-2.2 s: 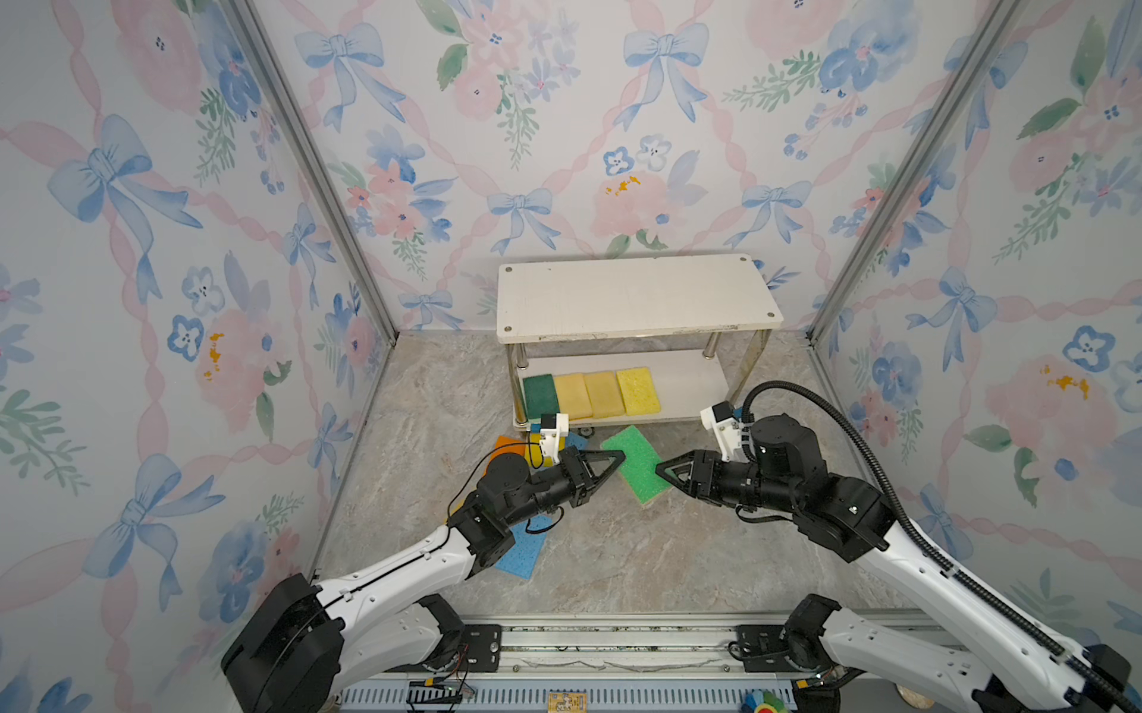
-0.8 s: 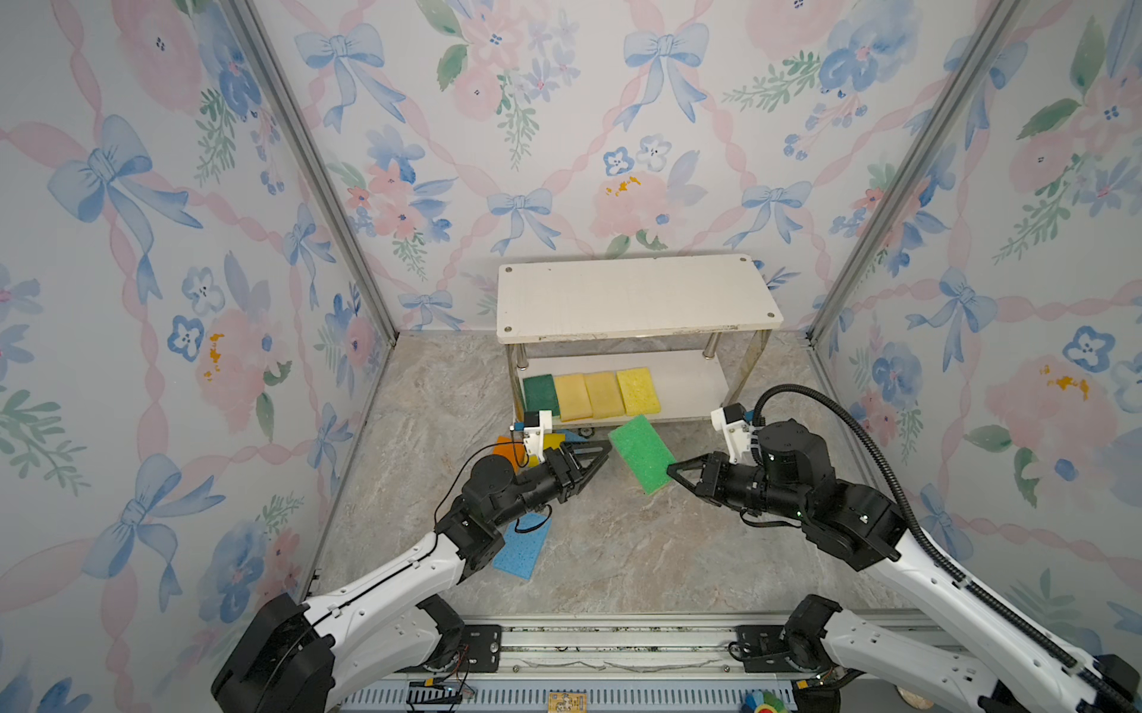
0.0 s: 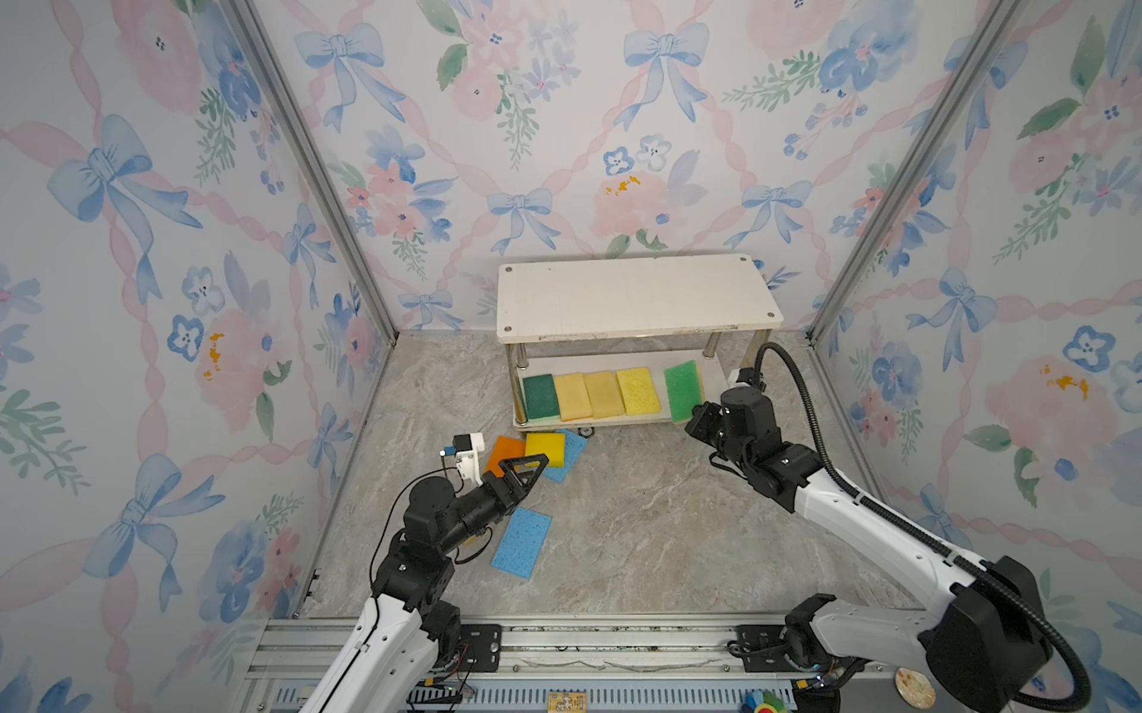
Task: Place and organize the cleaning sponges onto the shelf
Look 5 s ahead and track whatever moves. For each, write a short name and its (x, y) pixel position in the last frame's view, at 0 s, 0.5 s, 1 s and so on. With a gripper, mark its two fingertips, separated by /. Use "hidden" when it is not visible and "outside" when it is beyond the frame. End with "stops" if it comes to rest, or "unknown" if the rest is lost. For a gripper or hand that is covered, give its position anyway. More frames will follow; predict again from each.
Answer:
robot's right gripper: (695, 409)/(697, 409) (692, 400)/(694, 400) (684, 403)/(685, 403) (675, 398)/(689, 405) (677, 394)/(700, 407) (671, 378)/(698, 393) (663, 383)/(691, 398) (739, 386)/(765, 412) (763, 347)/(776, 378) (727, 313)/(732, 340) (716, 351)/(714, 380)

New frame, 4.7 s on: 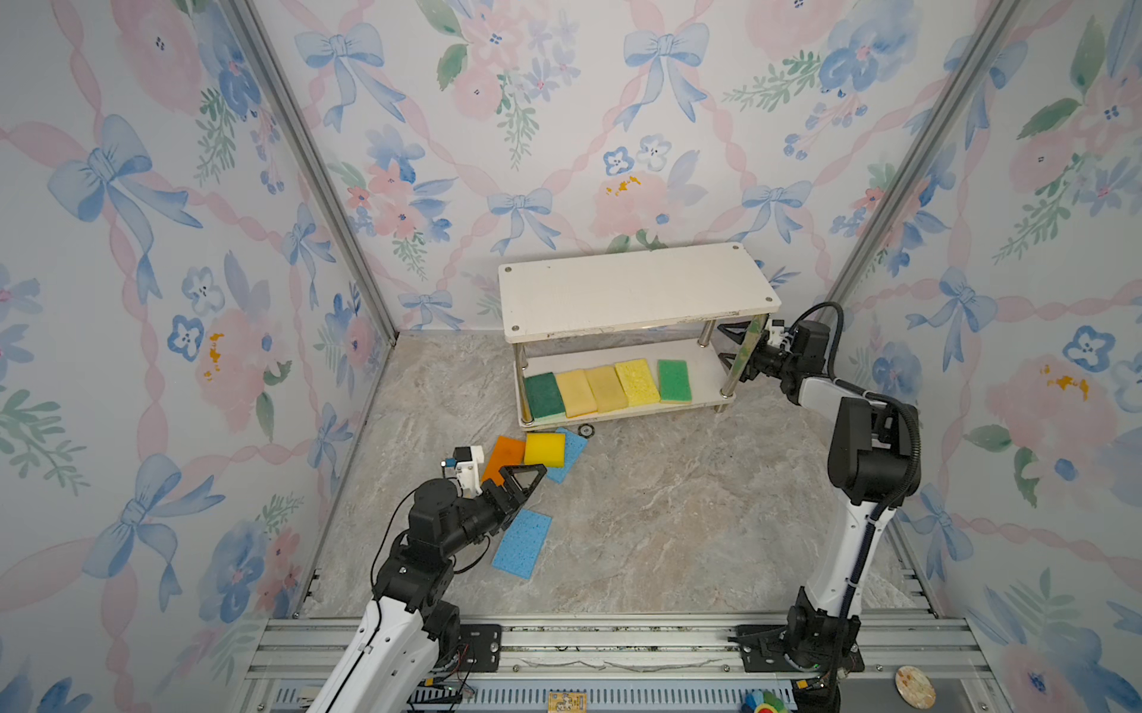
bright green sponge: (673, 380) (665, 401) (652, 413) (649, 415) (649, 415) (649, 415) (649, 415) (652, 415) (664, 416) stops
white two-tier shelf: (633, 330) (623, 341) (607, 348) (605, 349) (605, 349) (605, 349) (605, 349) (608, 350) (621, 355) stops
robot's left gripper: (528, 492)/(544, 469) (528, 491)/(542, 470) (527, 494)/(542, 474) (528, 496)/(543, 474) (503, 480)/(531, 462) (454, 463)/(493, 443) (428, 422)/(456, 391) (458, 391)/(483, 364) (481, 398)/(508, 373) (471, 409)/(498, 383) (439, 440)/(467, 413)
robot's right gripper: (719, 327)/(719, 354) (713, 359)/(714, 388) (682, 387)/(693, 415) (727, 391)/(746, 421) (688, 493)/(720, 506) (660, 450)/(685, 459) (654, 437)/(676, 447) (652, 430)/(674, 441) (668, 422)/(689, 435) (668, 429)/(693, 444) (616, 469)/(643, 479)

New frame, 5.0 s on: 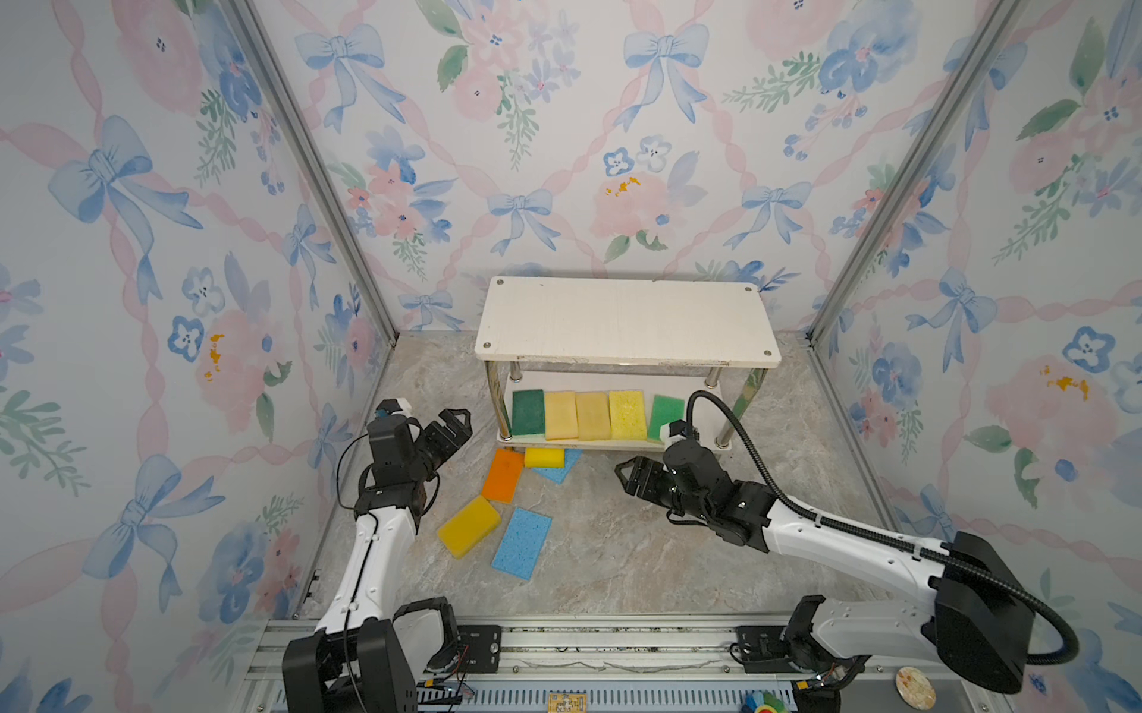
blue sponge: (562, 456) (562, 456) (562, 456) (562, 456) hidden hidden (671, 493) (656, 482) (623, 479) (606, 479) (601, 475)
thick bright yellow sponge: (544, 449) (544, 449) (544, 449) (545, 451) (558, 466) (599, 495) (633, 518) stops
robot's left gripper: (439, 440)/(467, 413) (460, 476)/(488, 452) (462, 478)/(490, 454) (464, 478)/(491, 454) (463, 476)/(490, 452) (471, 476)/(499, 455) (508, 490)/(537, 477) (538, 494)/(559, 481) (570, 485)/(579, 475) (593, 485)/(598, 479) (597, 474)/(598, 474)
robot's right gripper: (616, 469)/(643, 479) (566, 489)/(585, 496) (553, 477)/(567, 483) (557, 476)/(562, 478) (576, 492)/(577, 493) (636, 534)/(638, 534) (692, 519)/(693, 519) (673, 506)/(674, 505) (645, 504)/(646, 504) (627, 502)/(628, 502) (617, 497)/(629, 491)

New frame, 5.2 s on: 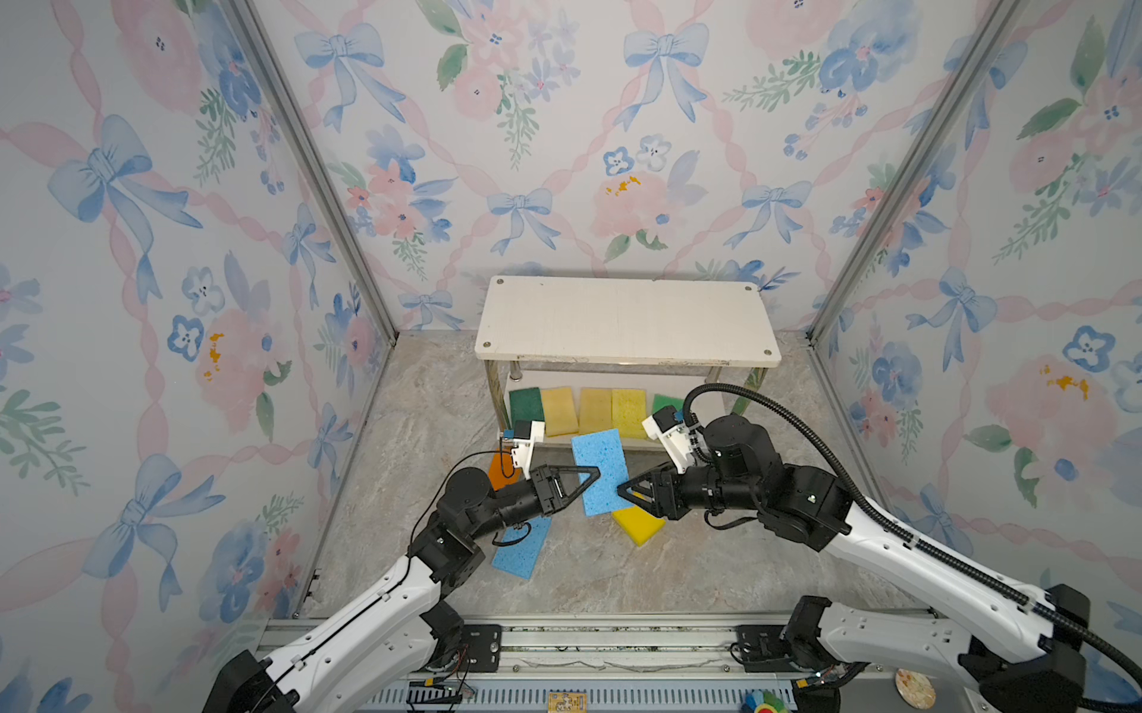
blue sponge: (601, 472) (601, 468) (590, 381) (538, 322) (513, 307) (511, 314) stops
robot's left gripper: (597, 473)/(598, 473) (596, 472)/(598, 470) (524, 451)/(543, 445) (518, 475)/(548, 465) (517, 476)/(550, 467) (516, 476)/(549, 468) (517, 476)/(550, 468) (521, 479)/(552, 470) (540, 500)/(570, 489) stops
robot's right gripper: (619, 490)/(630, 484) (619, 482)/(620, 481) (620, 398)/(621, 397) (546, 327)/(547, 328) (522, 323)/(523, 324) (516, 320)/(526, 327) (525, 316)/(550, 328) (556, 381)/(588, 374) (654, 540)/(692, 522) (641, 518)/(672, 509) (641, 518)/(664, 513)

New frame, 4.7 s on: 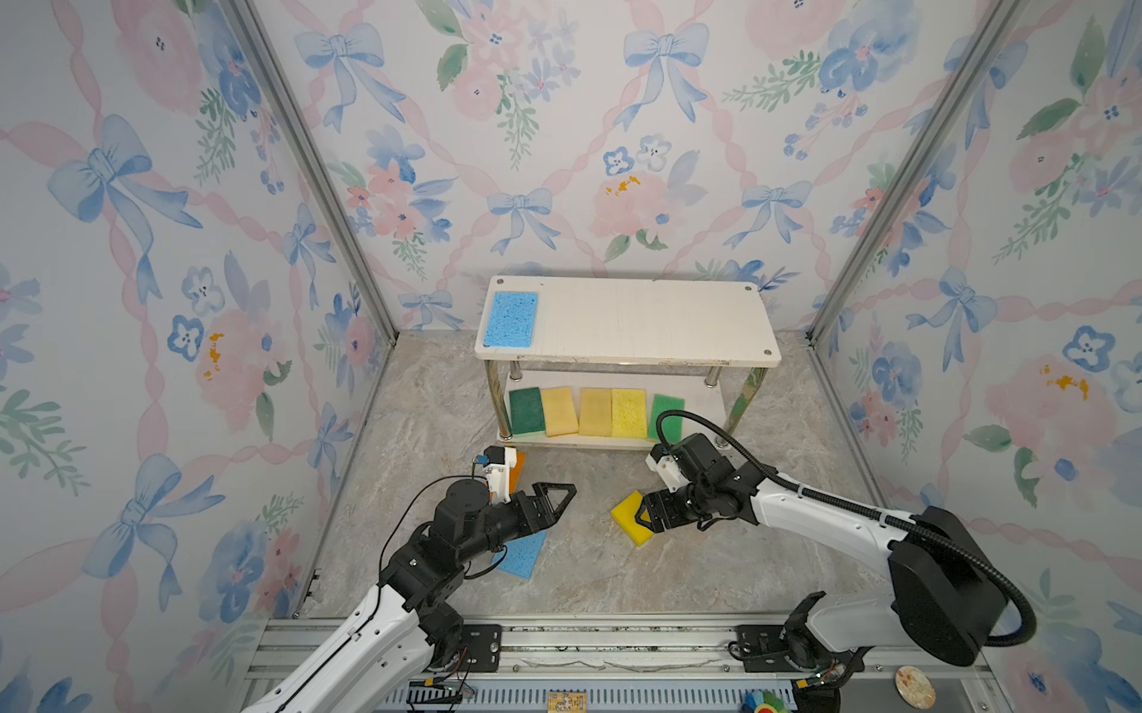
thick bright yellow sponge: (637, 517) (637, 517) (634, 515) (615, 494) (605, 496) (604, 494) (605, 490) (607, 493) (610, 483) (615, 456) (574, 369)
robot's left gripper: (546, 500)/(574, 489) (545, 501)/(573, 490) (547, 505)/(573, 492) (565, 508)/(585, 493) (586, 490)/(600, 480) (592, 484)/(596, 481) (593, 475)/(595, 474) (600, 478)/(602, 477) (600, 478)/(602, 477) (550, 447)/(555, 441) (529, 473)/(543, 461)
robot's right gripper: (637, 520)/(665, 511) (644, 522)/(664, 517) (643, 522)/(648, 521) (624, 496)/(629, 496) (612, 504)/(617, 504) (613, 506)/(629, 503) (640, 499)/(662, 493) (619, 517)/(632, 512) (623, 512)/(628, 511) (629, 487)/(633, 485) (584, 385)/(591, 387)

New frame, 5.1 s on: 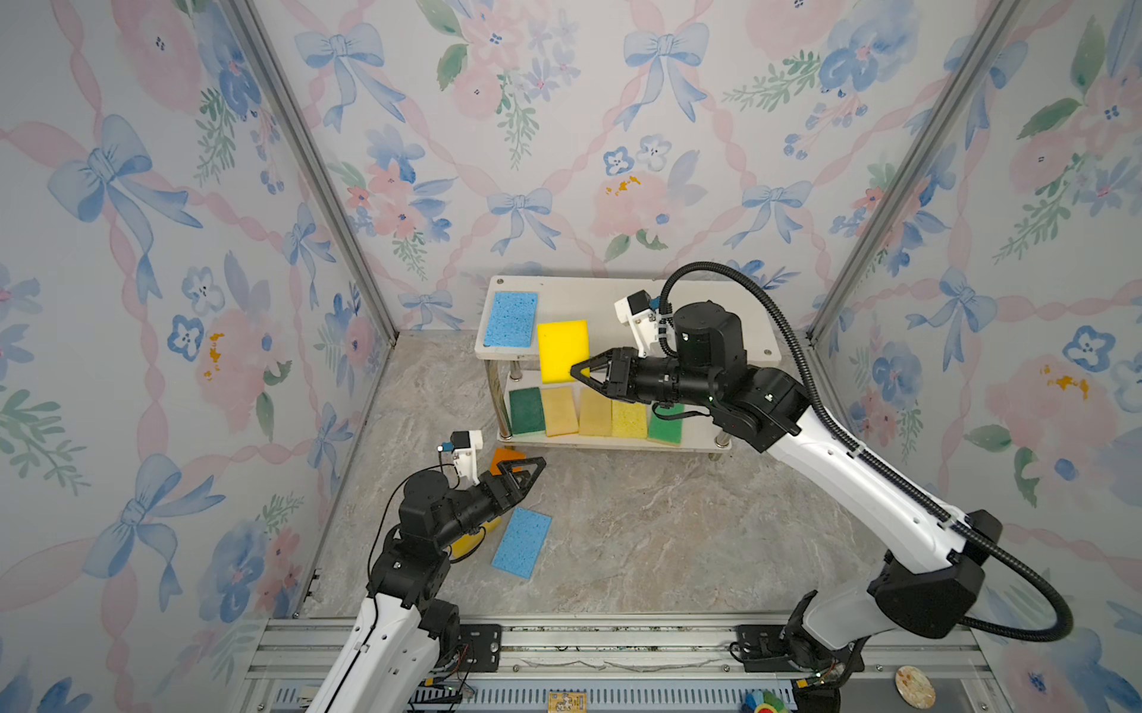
thick bright yellow sponge: (564, 349) (557, 316) stops
robot's left gripper: (528, 475)/(543, 462) (529, 483)/(545, 470) (529, 485)/(545, 473) (529, 487)/(546, 475) (529, 487)/(546, 475) (529, 488)/(547, 476) (514, 491)/(542, 478) (522, 518)/(566, 511) (510, 517)/(556, 516) stops
robot's right gripper: (573, 369)/(580, 372) (560, 332)/(568, 336) (561, 328)/(572, 334) (554, 325)/(579, 335) (544, 333)/(578, 336) (540, 342)/(580, 338) (536, 373)/(578, 356) (630, 450)/(667, 431) (653, 483)/(690, 471) (643, 484)/(680, 473) (644, 483)/(680, 473)

